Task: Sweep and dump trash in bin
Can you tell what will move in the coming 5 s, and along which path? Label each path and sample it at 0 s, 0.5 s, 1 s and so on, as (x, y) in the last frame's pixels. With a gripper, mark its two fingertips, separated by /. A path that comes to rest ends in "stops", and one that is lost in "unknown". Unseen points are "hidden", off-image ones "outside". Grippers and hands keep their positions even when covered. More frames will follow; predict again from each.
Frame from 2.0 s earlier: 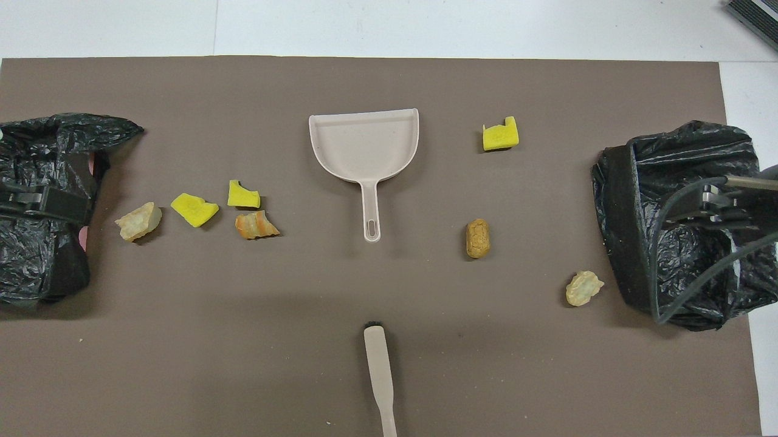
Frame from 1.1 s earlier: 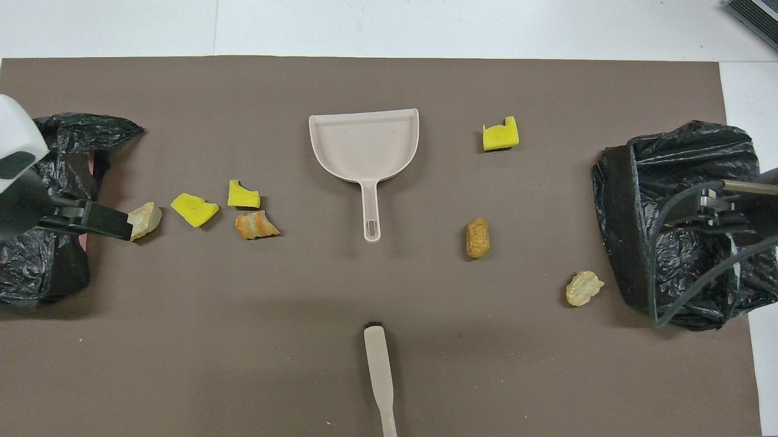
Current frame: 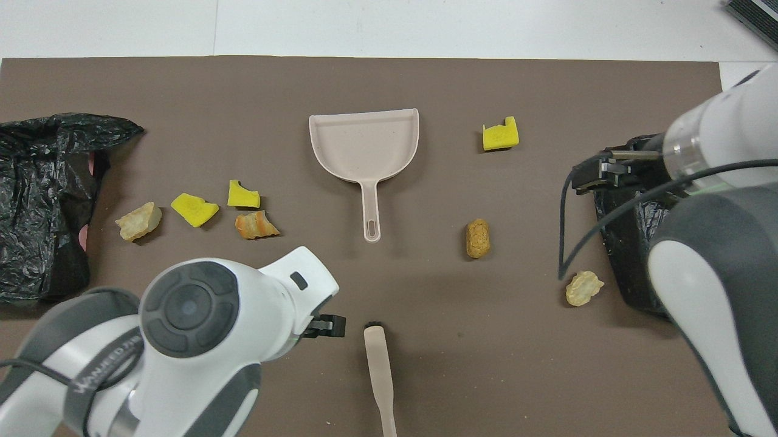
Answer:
beige dustpan: (366, 160) (366, 160) (366, 160) (366, 160) (366, 160) (366, 160) (363, 159) (361, 155) (360, 139) (390, 126) (386, 166)
beige hand brush: (383, 396) (383, 396) (383, 396) (383, 396) (383, 396) (383, 396) (380, 389) (355, 368) (326, 344) (279, 300) (199, 263)
robot's left gripper: (327, 324)/(271, 321) (392, 380)/(341, 379) (413, 426)/(364, 424) (415, 431)/(370, 432) (411, 429)/(383, 431) (407, 428)/(384, 430) (398, 427)/(385, 428) (368, 391)/(355, 393) (335, 367)/(322, 367) (289, 323)/(276, 324) (213, 288)/(198, 291)
robot's right gripper: (644, 190)/(579, 185) (529, 164)/(475, 160) (476, 166)/(428, 165) (428, 184)/(381, 185) (400, 203)/(354, 208) (390, 213)/(346, 220) (383, 214)/(356, 218) (383, 211)/(368, 214) (400, 191)/(386, 198) (451, 165)/(441, 177) (464, 181)/(459, 196)

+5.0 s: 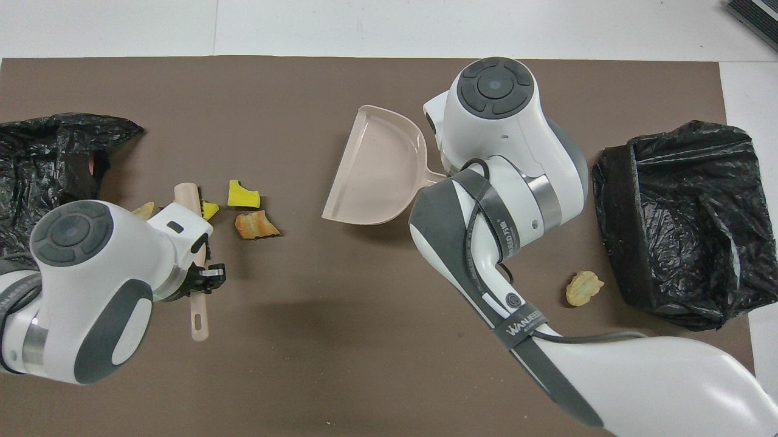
beige dustpan: (385, 169) (393, 178) (384, 188) stops
beige hand brush: (193, 261) (97, 245) (113, 240) (166, 234) (236, 244) (297, 251) (343, 251) (342, 237) (306, 222) (325, 234) (328, 232)
yellow sponge wedge: (194, 209) (194, 209) (194, 209) (212, 211) (274, 198) (320, 192) (379, 174) (379, 174) (378, 174) (380, 175) (390, 173)
small yellow sponge piece: (243, 194) (243, 194) (243, 194) (243, 194) (271, 174) (309, 169) (330, 166) (330, 167) (332, 169) (350, 172) (360, 167)
pale bread chunk: (139, 221) (139, 221) (141, 222) (180, 217) (252, 222) (309, 227) (356, 224) stops
orange striped croissant piece: (255, 225) (255, 225) (255, 225) (255, 225) (279, 231) (328, 234) (376, 224) (388, 210) stops
robot's left gripper: (207, 286)/(192, 289) (107, 272)/(92, 274) (119, 265)/(105, 267) (172, 258)/(160, 260) (245, 265)/(233, 267) (305, 273)/(294, 275) (366, 275)/(354, 278) (362, 259)/(350, 262) (318, 245)/(306, 248) (337, 259)/(326, 259) (330, 255)/(319, 254)
robot's right gripper: (464, 181)/(460, 196) (467, 176)/(466, 192) (450, 177)/(450, 193) stops

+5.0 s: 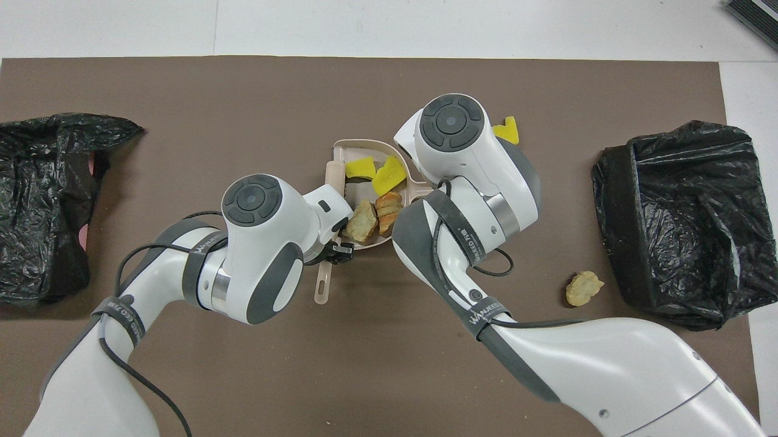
beige dustpan: (383, 193) (391, 175) (437, 147) (544, 140) (649, 157) (726, 182) (743, 210) (738, 214) (755, 210) (772, 207) (776, 204)
beige hand brush: (329, 232) (310, 239) (324, 269) (351, 329) (356, 347) stops
yellow sponge wedge: (389, 175) (398, 158) (445, 130) (548, 122) (648, 137) (726, 161) (749, 187) (744, 186) (729, 185) (713, 185) (686, 198)
small yellow sponge piece: (360, 169) (365, 151) (407, 121) (509, 114) (610, 128) (686, 153) (704, 186) (698, 190) (680, 187) (661, 183) (659, 183)
pale bread chunk: (360, 222) (366, 206) (410, 180) (515, 174) (621, 191) (698, 216) (721, 243) (727, 246) (705, 244) (682, 241) (681, 240)
orange striped croissant piece: (389, 211) (397, 196) (443, 172) (546, 166) (649, 179) (726, 205) (754, 230) (757, 227) (714, 242) (668, 259) (665, 260)
robot's left gripper: (334, 256)/(322, 255) (307, 253)/(295, 255) (335, 289)/(322, 291) (362, 356)/(349, 358) (370, 369)/(357, 372) (377, 341)/(341, 351) (344, 276)/(297, 286) (259, 214)/(209, 224) (169, 201)/(113, 205) (121, 197)/(61, 200) (104, 202)/(39, 204)
robot's right gripper: (448, 180)/(449, 195) (452, 173)/(453, 189) (512, 140)/(512, 157) (631, 130)/(632, 147) (733, 143)/(735, 161) outside outside outside outside outside outside

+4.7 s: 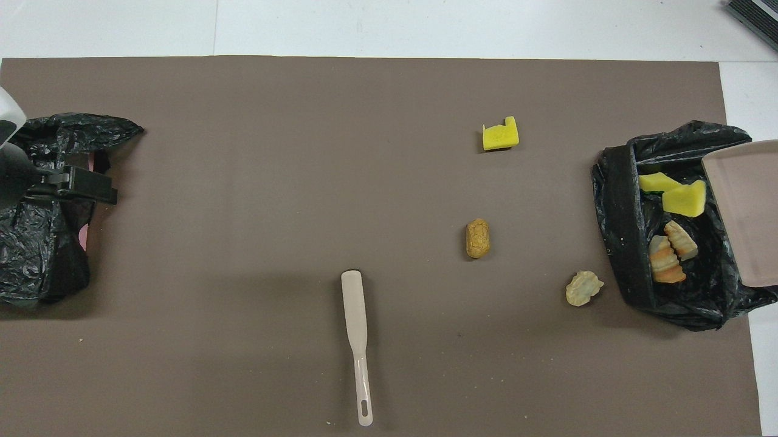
beige dustpan: (776, 210) (777, 198) (720, 148) (603, 101) (492, 74) (407, 106) (356, 141) (340, 157) stops
robot's left gripper: (110, 196)/(46, 198) (100, 205)/(33, 207) (83, 208)/(17, 208) (84, 208)/(17, 208) (84, 208)/(17, 208) (86, 214)/(20, 212) (82, 219)/(14, 215) (81, 221)/(13, 217) (89, 232)/(23, 228) (125, 230)/(62, 222) (222, 203)/(165, 204)
robot's right gripper: outside outside outside (665, 137)/(649, 153) (526, 135)/(508, 139) (408, 161)/(392, 161) (354, 200)/(338, 199) (346, 210)/(330, 211) (364, 203)/(325, 206) (389, 232)/(333, 237) (390, 337)/(338, 345)

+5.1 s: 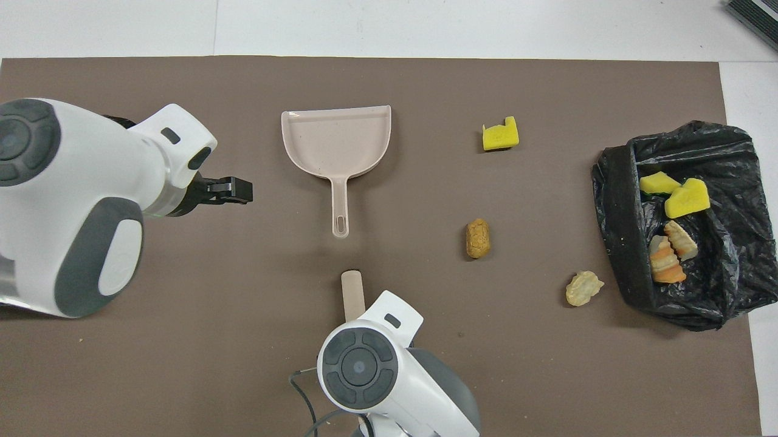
beige dustpan: (338, 157) (338, 157) (338, 157) (338, 157) (338, 157) (338, 157) (338, 158) (316, 151) (294, 140) (306, 156) (327, 184)
beige hand brush: (359, 347) (359, 347) (359, 347) (363, 346) (405, 345) (498, 347) (564, 351) (581, 356) (580, 351) (528, 313) (480, 277)
brown nugget: (478, 238) (478, 238) (478, 238) (478, 238) (478, 238) (478, 238) (478, 238) (478, 238) (478, 238) (478, 238) (459, 230)
pale ridged pastry piece: (583, 288) (583, 288) (583, 288) (583, 288) (583, 288) (583, 288) (583, 288) (583, 288) (578, 285) (526, 254) (480, 221)
robot's left gripper: (240, 195)/(185, 199) (309, 184)/(261, 192) (346, 189)/(300, 197) (357, 182)/(314, 197) (356, 189)/(312, 199) (356, 201)/(316, 206) (346, 210)/(328, 211) (324, 204)/(309, 204) (265, 192)/(251, 186) (251, 197)/(240, 187) (258, 223)/(251, 210)
robot's right gripper: (393, 349)/(342, 357) (389, 372)/(345, 379) (385, 379)/(354, 384) (372, 379)/(360, 380) (400, 381)/(387, 379) (490, 384)/(477, 377) (553, 388)/(540, 380) (575, 393)/(561, 386) (576, 385)/(563, 379) (536, 345)/(523, 341) (469, 306)/(458, 302)

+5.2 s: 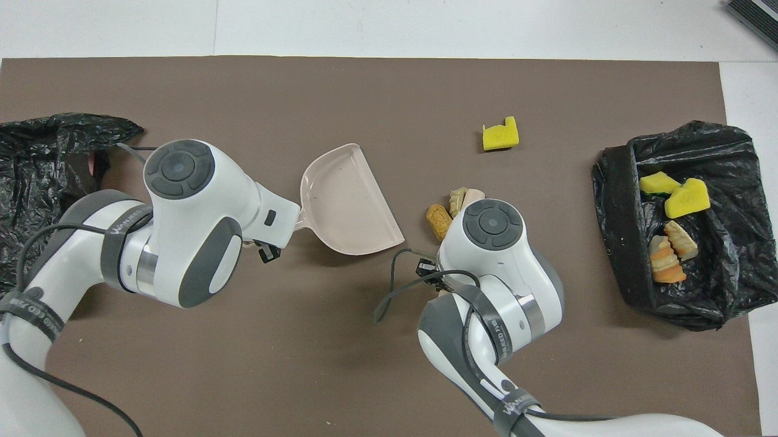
beige dustpan: (342, 204) (357, 218) (361, 218) (362, 219) (368, 222) (373, 229) (376, 239) (376, 245) (360, 235) (327, 213) (261, 193)
beige hand brush: (458, 260) (406, 284) (402, 260) (460, 212) (531, 177) (538, 158) (492, 173) (439, 201) (435, 214) (464, 219) (421, 289)
notched yellow sponge piece: (500, 135) (500, 135) (500, 135) (500, 135) (500, 135) (492, 140) (451, 161) (393, 192) (355, 197) (327, 175) (267, 152)
brown nugget: (440, 222) (372, 241) (357, 250) (358, 250) (362, 251) (370, 258) (373, 269) (373, 275) (356, 264) (320, 242) (252, 222)
pale ridged pastry piece: (459, 204) (394, 211) (368, 213) (370, 212) (370, 209) (372, 214) (376, 223) (376, 229) (362, 219) (334, 199) (274, 180)
robot's left gripper: (274, 238)/(268, 224) (291, 250)/(287, 236) (293, 247)/(289, 233) (293, 247)/(289, 232) (298, 252)/(293, 238) (306, 267)/(299, 254) (310, 276)/(304, 262) (308, 281)/(303, 266) (300, 270)/(296, 256) (249, 233)/(246, 217) (170, 204)/(170, 188)
robot's right gripper: (451, 290)/(440, 286) (400, 322)/(388, 318) (401, 302)/(389, 302) (471, 251)/(458, 252) (551, 202)/(539, 206) (561, 172)/(550, 177) (506, 202)/(494, 206) (441, 243)/(430, 248) (456, 238)/(444, 242) (474, 261)/(460, 262) (432, 336)/(418, 337)

